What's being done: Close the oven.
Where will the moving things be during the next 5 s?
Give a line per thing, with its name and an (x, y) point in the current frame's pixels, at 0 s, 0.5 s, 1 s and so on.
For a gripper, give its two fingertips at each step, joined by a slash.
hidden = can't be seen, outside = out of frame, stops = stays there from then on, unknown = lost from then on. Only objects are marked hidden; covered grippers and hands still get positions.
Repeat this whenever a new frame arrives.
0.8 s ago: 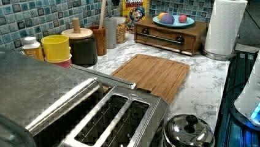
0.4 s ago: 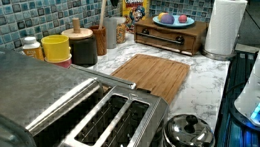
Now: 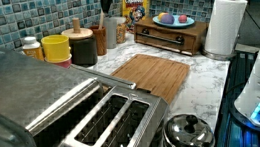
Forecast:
toaster oven door: (87, 92) (87, 92) (87, 92) (87, 92) (87, 92) (87, 92) (87, 92) (87, 91) (86, 89) (84, 86) (83, 86)
black robot gripper: (105, 13)/(107, 11) (110, 36)/(112, 35) (116, 60)/(118, 59) (117, 74)/(119, 72) (112, 80)/(114, 79) (107, 80)/(109, 79) (106, 80)/(109, 79) (106, 78)/(108, 77) (103, 73)/(106, 72) (100, 68)/(103, 67) (99, 66)/(101, 65)

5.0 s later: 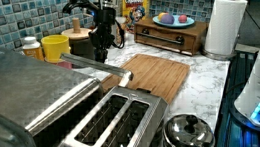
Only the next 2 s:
toaster oven door: (83, 86) (80, 84) (68, 83) (66, 84) (65, 84)
black robot gripper: (99, 66)/(101, 65) (93, 62)/(96, 61) (68, 66)/(71, 65) (64, 67)/(67, 66) (61, 67)/(64, 66)

